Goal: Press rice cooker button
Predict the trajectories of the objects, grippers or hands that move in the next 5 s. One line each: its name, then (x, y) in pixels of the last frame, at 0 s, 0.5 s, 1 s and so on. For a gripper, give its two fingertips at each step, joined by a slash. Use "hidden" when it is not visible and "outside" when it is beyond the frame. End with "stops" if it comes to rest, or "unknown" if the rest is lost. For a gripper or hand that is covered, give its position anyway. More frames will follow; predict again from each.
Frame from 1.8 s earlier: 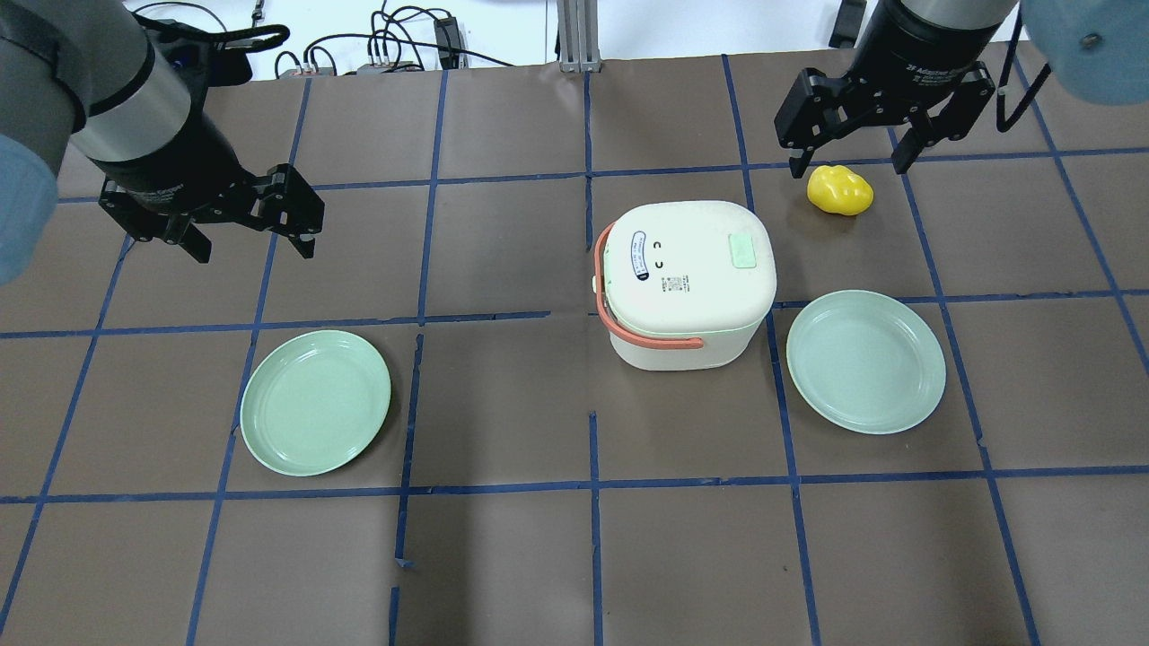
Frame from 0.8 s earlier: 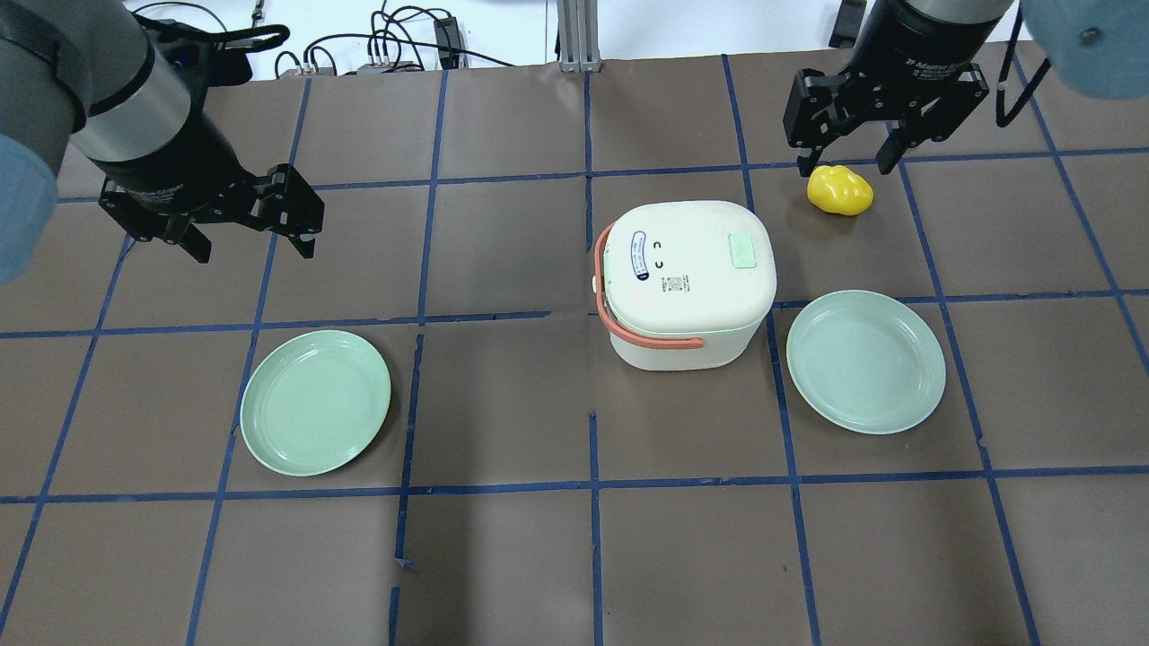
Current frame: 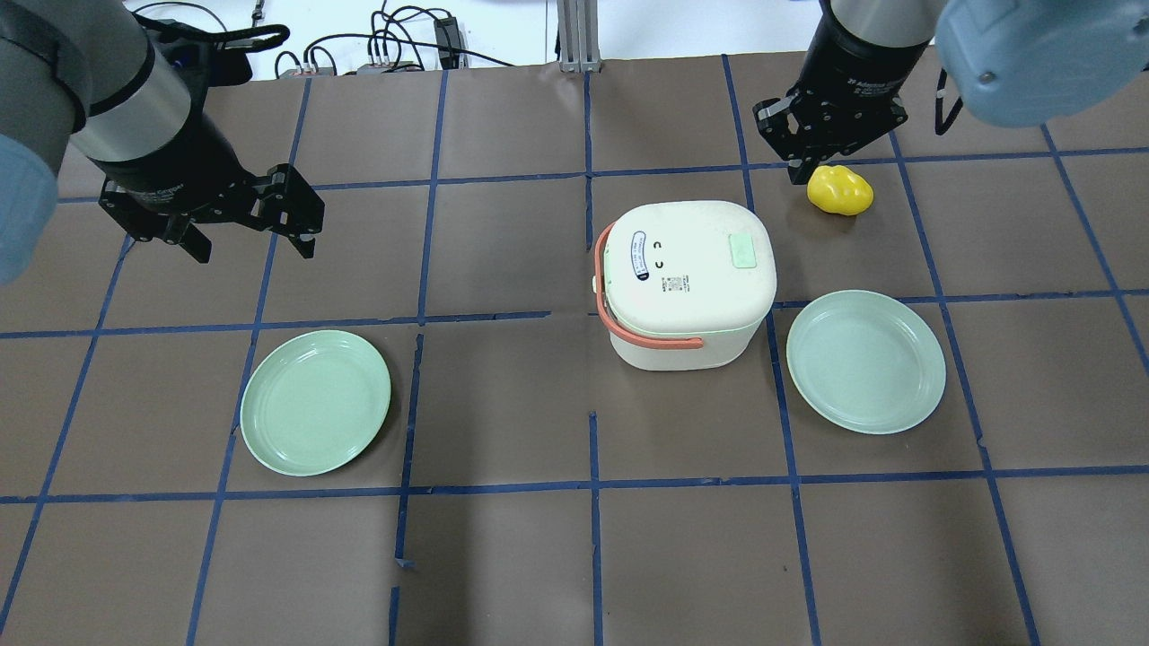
robot's right gripper: (798, 176)/(798, 176) (767, 191)/(767, 191) (755, 205)/(755, 205) (748, 212)/(748, 212) (747, 218)/(747, 218) (746, 228)/(746, 228) (744, 235)/(745, 235) stops

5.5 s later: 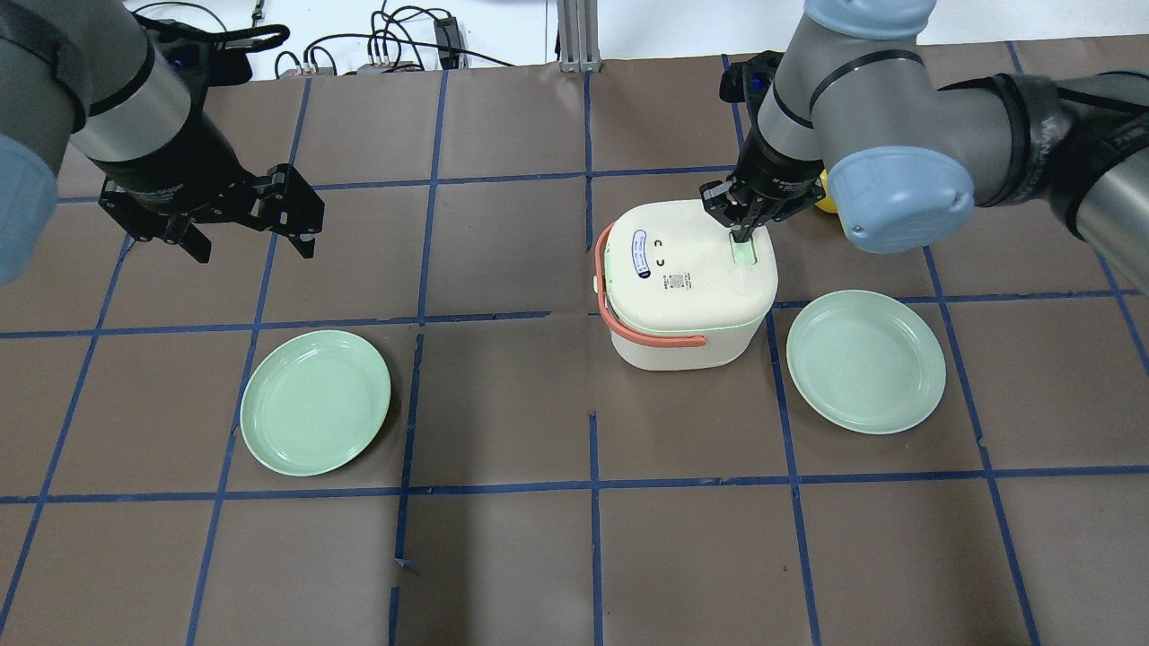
robot's right gripper: (740, 235)/(740, 234) (740, 230)/(740, 230) (742, 227)/(742, 227) (743, 216)/(753, 215) (729, 190)/(791, 184) (735, 176)/(822, 168) (764, 163)/(858, 153) (805, 152)/(905, 146) (808, 163)/(907, 158) (804, 170)/(900, 165) (799, 173)/(893, 168)

